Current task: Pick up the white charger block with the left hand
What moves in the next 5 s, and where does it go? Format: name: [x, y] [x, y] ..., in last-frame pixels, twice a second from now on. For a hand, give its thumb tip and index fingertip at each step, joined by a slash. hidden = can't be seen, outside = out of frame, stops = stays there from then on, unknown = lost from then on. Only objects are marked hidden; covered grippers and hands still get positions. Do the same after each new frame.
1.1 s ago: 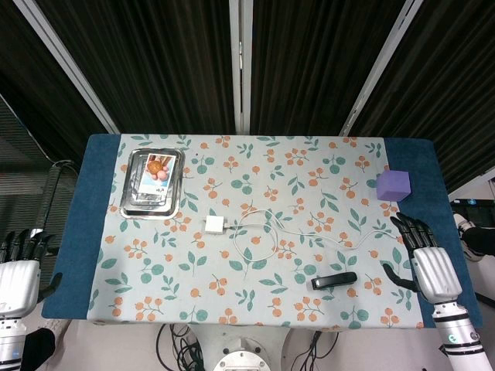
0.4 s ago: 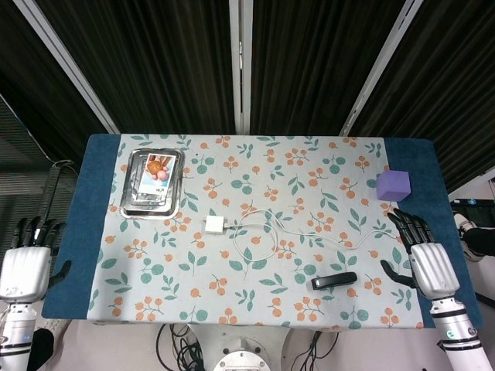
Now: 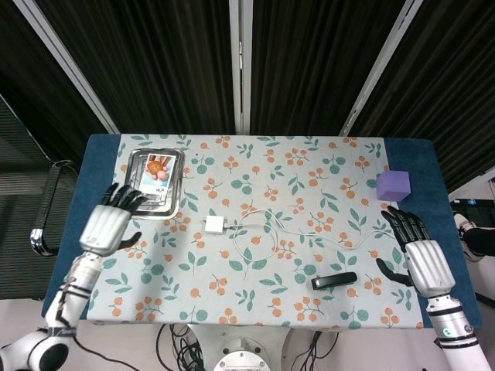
white charger block: [214, 225] [214, 225] [214, 225] [214, 225] [219, 225] [234, 226] [239, 226] [245, 228] [247, 229] [245, 230] [232, 228]
white charging cable: [289, 233] [289, 233] [289, 233] [289, 233] [290, 233] [294, 234] [296, 234] stops
left robot hand: [140, 233]/[146, 198] [204, 236]/[217, 199] [212, 236]/[220, 210] [212, 234]/[217, 213] [217, 234]/[221, 213] [232, 238]/[237, 215] [238, 238]/[242, 215] [244, 240]/[248, 217] [246, 240]/[250, 218] [245, 240]/[249, 217] [231, 238]/[234, 216]
right robot hand: [377, 260]/[381, 211] [381, 259]/[385, 211] [383, 259]/[388, 211] [384, 260]/[389, 212] [381, 261]/[384, 213] [323, 252]/[320, 204] [279, 239]/[275, 218] [263, 237]/[261, 224] [259, 235]/[259, 227] [259, 235]/[260, 228] [277, 232]/[276, 226]

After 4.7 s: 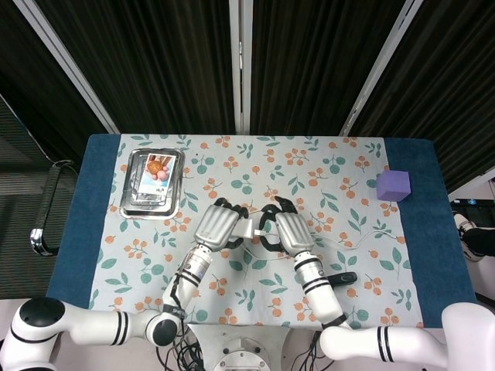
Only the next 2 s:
white charger block: [243, 228] [225, 227] [215, 229] stops
left robot hand: [242, 239]/[246, 216] [224, 238]/[227, 216] [213, 239]/[217, 216] [144, 230]/[143, 201] [88, 223]/[84, 189]
right robot hand: [261, 236]/[261, 229] [288, 230]/[287, 223] [321, 228]/[319, 206] [347, 235]/[347, 200] [368, 241]/[370, 195]

